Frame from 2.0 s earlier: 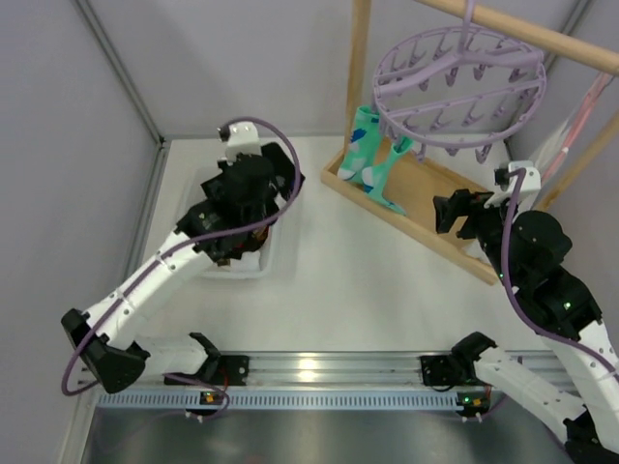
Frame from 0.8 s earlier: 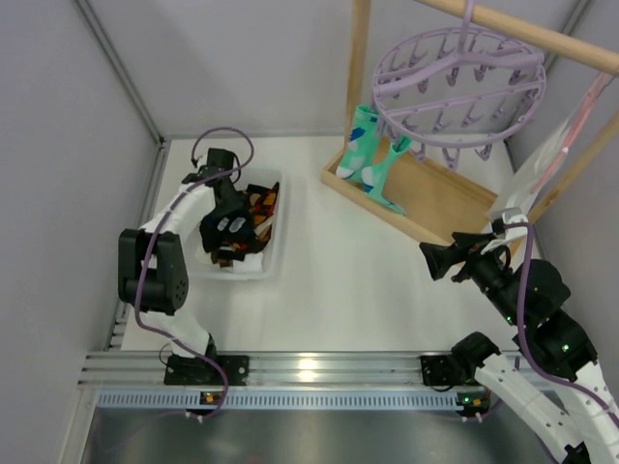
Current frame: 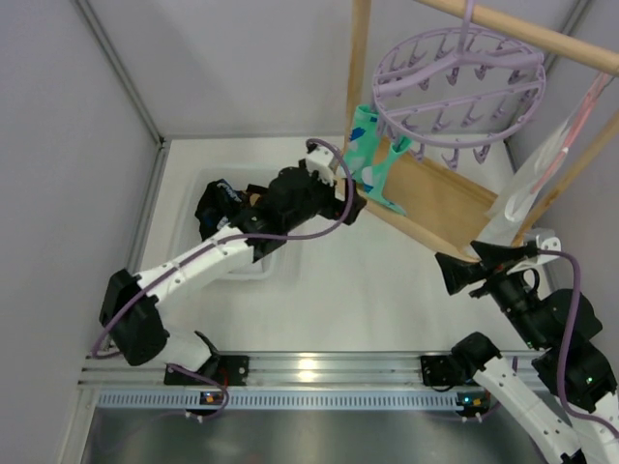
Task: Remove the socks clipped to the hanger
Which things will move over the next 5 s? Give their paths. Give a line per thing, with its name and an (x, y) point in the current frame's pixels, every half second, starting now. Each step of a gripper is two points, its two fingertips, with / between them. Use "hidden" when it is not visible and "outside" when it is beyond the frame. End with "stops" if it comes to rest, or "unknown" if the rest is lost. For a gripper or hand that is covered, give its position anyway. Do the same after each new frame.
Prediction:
mint green patterned sock: (384, 176) (384, 176) (388, 175) (392, 196) (391, 223) (409, 231) hidden hidden hidden hidden (399, 304)
mint green patterned sock: (360, 145) (360, 145) (360, 145) (362, 151) (367, 155) (373, 162) (379, 169) stops
robot's left gripper: (334, 188)/(364, 201) (368, 175)/(394, 189) (386, 172)/(386, 172) (387, 180)/(387, 180) (390, 230)/(390, 230) (419, 233)/(419, 233) (435, 236)/(435, 236) (435, 236)/(435, 236) (436, 236)/(436, 237) (437, 238)/(437, 238) (390, 264)/(390, 264)
robot's right gripper: (439, 251)/(472, 240) (441, 258)/(473, 245) (440, 261)/(472, 246) (454, 255)/(486, 239) (419, 198)/(451, 188) (410, 162)/(443, 159) (407, 153)/(442, 148) (422, 163)/(453, 157) (429, 157)/(454, 153) (440, 152)/(449, 151) (428, 154)/(451, 152)

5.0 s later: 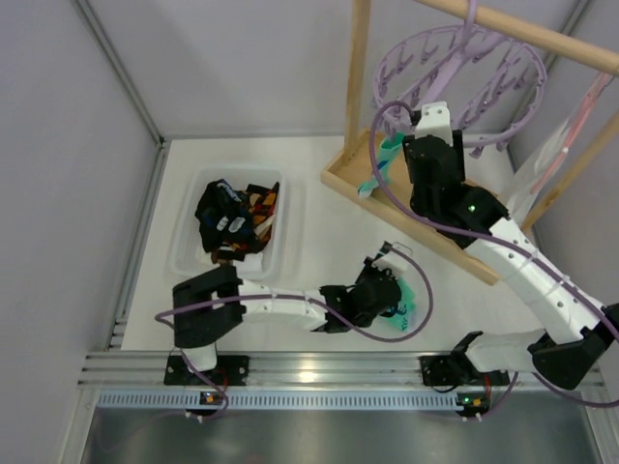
mint green patterned sock: (399, 304) (295, 203) (242, 171) (235, 197) (230, 214) stops
mint green patterned sock: (382, 165) (380, 164) (374, 160) (370, 158) (368, 157) (368, 157) (370, 156) (369, 154) (366, 159) (384, 201) (423, 217)
round purple clip hanger: (460, 88) (458, 90) (457, 92) (459, 93) (459, 94) (458, 93) (457, 92) (454, 93) (444, 95) (459, 98) (451, 89)
robot's left gripper: (382, 263)/(382, 263) (265, 190)/(265, 190) (214, 147)/(214, 147) (231, 219)/(231, 219) (217, 207)/(241, 194) (290, 177)/(323, 180) (345, 175)/(368, 189) (363, 168)/(363, 168) (356, 163)/(356, 163) (377, 230)/(377, 230) (418, 238)/(418, 238)
robot's right gripper: (427, 156)/(452, 153) (417, 185)/(463, 180) (417, 206)/(459, 198) (404, 230)/(441, 218) (410, 234)/(447, 223) (426, 242)/(462, 230) (432, 261)/(464, 243) (432, 263)/(464, 245) (437, 264)/(468, 246) (449, 213)/(487, 203) (421, 154)/(460, 152)

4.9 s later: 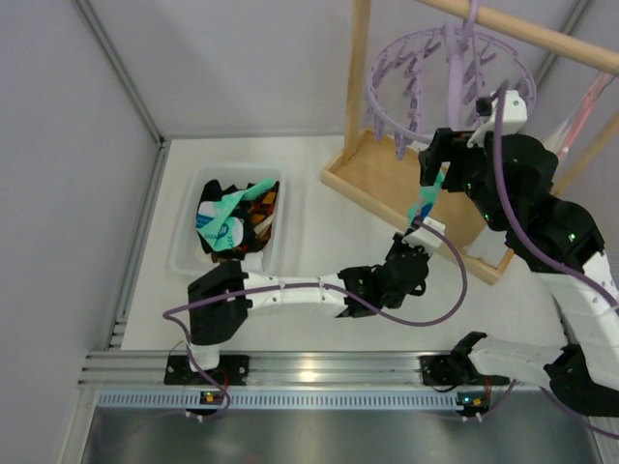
mint green patterned sock: (422, 217) (430, 219) (429, 222) (428, 224) (423, 240) (342, 220) (234, 151) (229, 212) (226, 213) stops
robot's left gripper: (415, 238)/(415, 238) (430, 238)/(430, 238) (434, 239)/(434, 239) (434, 240)/(434, 240) (423, 252)/(423, 252) (323, 213)/(323, 213) (207, 143)/(207, 143) (231, 207)/(231, 207) (227, 221)/(227, 221) (219, 217)/(232, 205) (208, 208)/(237, 191)
robot's right gripper: (422, 153)/(461, 151) (430, 159)/(466, 155) (419, 161)/(448, 157) (425, 157)/(446, 154) (430, 151)/(438, 150) (412, 185)/(458, 180) (424, 214)/(466, 208) (415, 230)/(454, 219) (403, 245)/(439, 232) (403, 247)/(438, 234) (412, 243)/(448, 233)

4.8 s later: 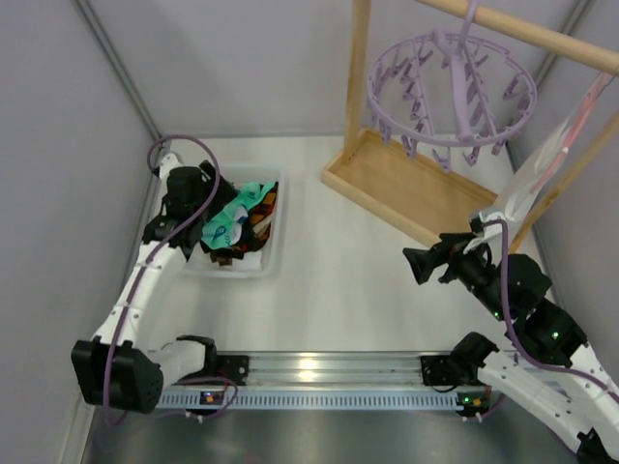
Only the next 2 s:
robot's left gripper: (207, 207)/(231, 187) (195, 226)/(229, 218) (167, 245)/(206, 240) (162, 249)/(202, 244) (163, 249)/(203, 244)
robot's right gripper: (405, 247)/(440, 234) (433, 240)/(474, 239) (451, 248)/(493, 247) (456, 246)/(499, 244) (450, 245)/(493, 242)

